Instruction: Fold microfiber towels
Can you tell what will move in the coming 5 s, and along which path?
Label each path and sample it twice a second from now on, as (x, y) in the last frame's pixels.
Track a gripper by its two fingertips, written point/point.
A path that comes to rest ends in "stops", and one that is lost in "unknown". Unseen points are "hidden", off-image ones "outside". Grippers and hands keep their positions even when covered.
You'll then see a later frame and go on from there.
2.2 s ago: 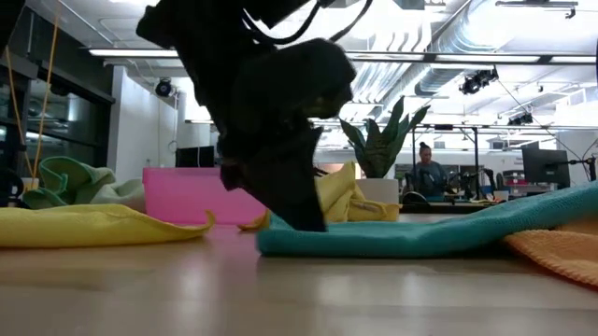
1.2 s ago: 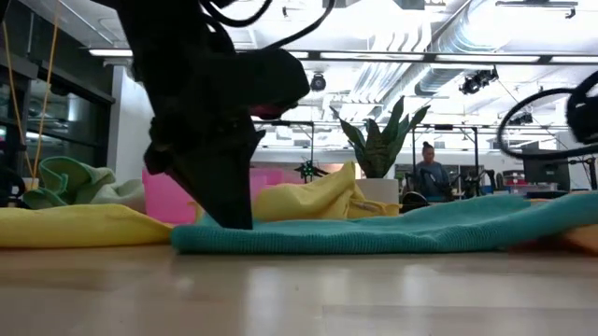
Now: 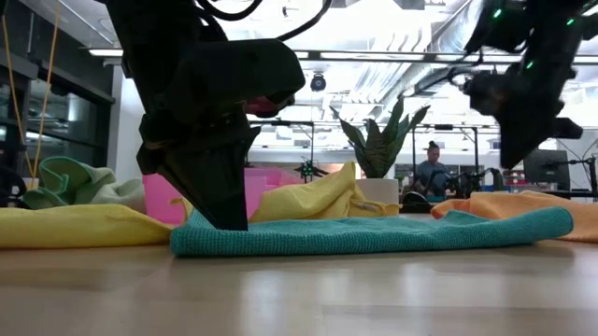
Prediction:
teal microfiber towel: (373, 233) (374, 233) (374, 233) (374, 233) (391, 233) (408, 233) (425, 232) (429, 232) (432, 232) stops
orange microfiber towel: (534, 216) (534, 216) (512, 210) (503, 208) stops
robot's left gripper: (227, 231)/(227, 231) (230, 231)/(230, 231) (230, 229)/(230, 229) (231, 229)/(231, 229) (244, 227)/(244, 227) (258, 224)/(258, 224) (282, 217)/(282, 217) (293, 211)/(293, 211) (293, 149)/(293, 149) outside (257, 38)/(257, 38)
robot's right gripper: (507, 167)/(507, 167) (539, 220)/(539, 220) (483, 216)/(483, 216) (453, 170)/(453, 170) (496, 145)/(496, 145) (502, 205)/(502, 205) (569, 239)/(569, 239) outside outside outside (562, 207)/(594, 221)

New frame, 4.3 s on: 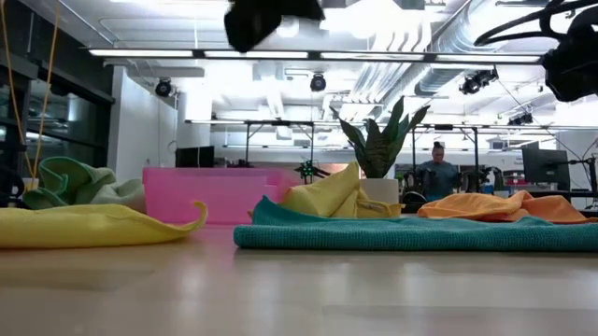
teal microfiber towel: (435, 232) (435, 232) (435, 232) (435, 232) (437, 232) (502, 229) (526, 218) (530, 204) (516, 193) (503, 201) (483, 203)
robot's left gripper: outside (263, 30)/(263, 30) (257, 41)/(257, 41) (252, 54)/(252, 54) (248, 63)/(248, 63) (246, 67)/(246, 67) (253, 71)/(253, 71) (257, 77)/(257, 77) stops
robot's right gripper: outside (571, 183)/outside (555, 227)/(591, 240) (561, 239)/(590, 246) (559, 240)/(565, 242) outside outside (546, 140)/(546, 140) (468, 152)/(468, 152) (446, 172)/(446, 172) (427, 165)/(428, 166)

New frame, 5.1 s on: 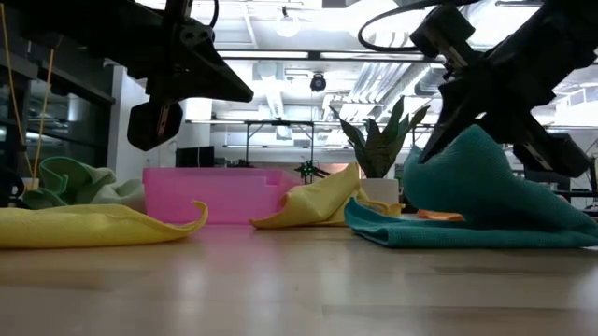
teal microfiber towel: (478, 203) (476, 211) (474, 218) (472, 225) (472, 225) (472, 225) (474, 224) (514, 214) (550, 207) (540, 211) (517, 211)
robot's left gripper: (256, 77)/(256, 77) (256, 77)/(256, 77) (261, 69)/(261, 69) (327, 88)/(327, 88) (358, 118)/(358, 118) (354, 128)/(354, 128) (350, 131)/(350, 131) (370, 99)/(370, 99) (369, 102)/(369, 102) (369, 102)/(369, 102) (366, 122)/(366, 122)
robot's right gripper: (422, 161)/(426, 165) (378, 93)/(399, 133) (499, 105)/(510, 141) outside (519, 202)/(550, 227) (492, 211)/(525, 236) (492, 223)/(496, 227) (582, 192)/(583, 192) (571, 178)/(571, 178) (536, 185)/(536, 185) (501, 192)/(501, 192)

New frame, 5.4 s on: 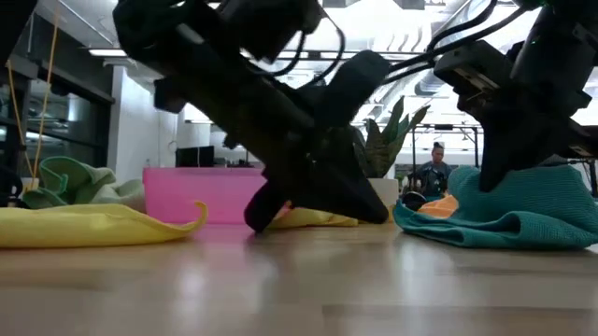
teal microfiber towel: (506, 212) (493, 211) (480, 211) (472, 211) (462, 211) (458, 214) (454, 218) stops
robot's left gripper: (388, 196)/(388, 196) (413, 200)/(413, 200) (413, 206)/(413, 206) (410, 211)/(410, 211) (388, 162)/(388, 162) (390, 164)/(390, 164) (387, 183)/(387, 183) (382, 103)/(382, 103) (382, 60)/(380, 53) (400, 147)/(367, 172) (418, 188)/(386, 218)
robot's right gripper: (489, 191)/(489, 191) (463, 177)/(463, 177) (427, 164)/(437, 173) (421, 129)/(447, 158) (465, 140)/(471, 149) (493, 181)/(494, 182) (495, 219)/(495, 219) (511, 75)/(511, 75) (502, 9)/(502, 9) (502, 14)/(502, 14) (496, 20)/(496, 20)

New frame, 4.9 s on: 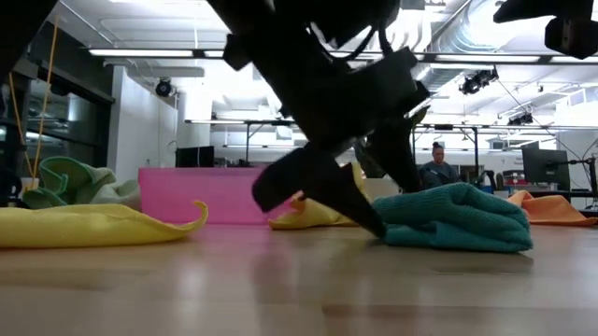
teal microfiber towel: (452, 219) (460, 220) (433, 173) (363, 87) (275, 96) (246, 163) (247, 184) (241, 200) stops
robot's left gripper: (417, 182)/(385, 212) (409, 207)/(394, 220) (389, 179)/(389, 179) (350, 26)/(350, 26) (254, 79)/(254, 79) (245, 153)/(245, 153) (248, 167)/(248, 167) (252, 182)/(252, 183) (247, 178)/(247, 186) (249, 139)/(246, 147) (286, 25)/(293, 6)
robot's right gripper: (497, 19)/(497, 19) (493, 17)/(493, 17) (491, 15)/(491, 15) (491, 15)/(491, 15) (492, 15)/(492, 15) (491, 14)/(491, 14) (490, 11)/(490, 11) stops

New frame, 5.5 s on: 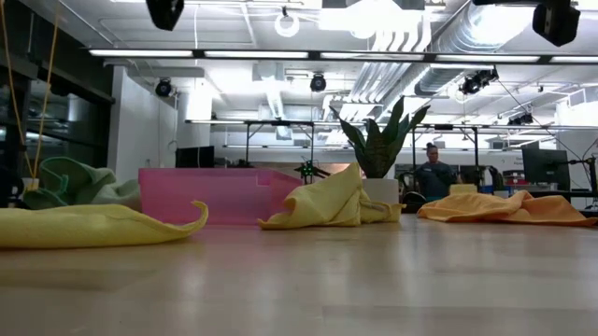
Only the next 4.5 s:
yellow towel with curled corner: (77, 227) (77, 227) (77, 227) (77, 227) (77, 227) (77, 227) (77, 227) (77, 227) (72, 210) (65, 185)
robot's left gripper: outside outside outside outside outside outside outside outside outside (143, 28)/(143, 28)
robot's right gripper: outside (475, 0)/(475, 0) (450, 30)/(450, 30) (439, 38)/(439, 38) (441, 42)/(441, 42) (443, 46)/(443, 46) (444, 46)/(444, 46) (443, 45)/(443, 45) (440, 39)/(440, 39) (425, 9)/(426, 11)

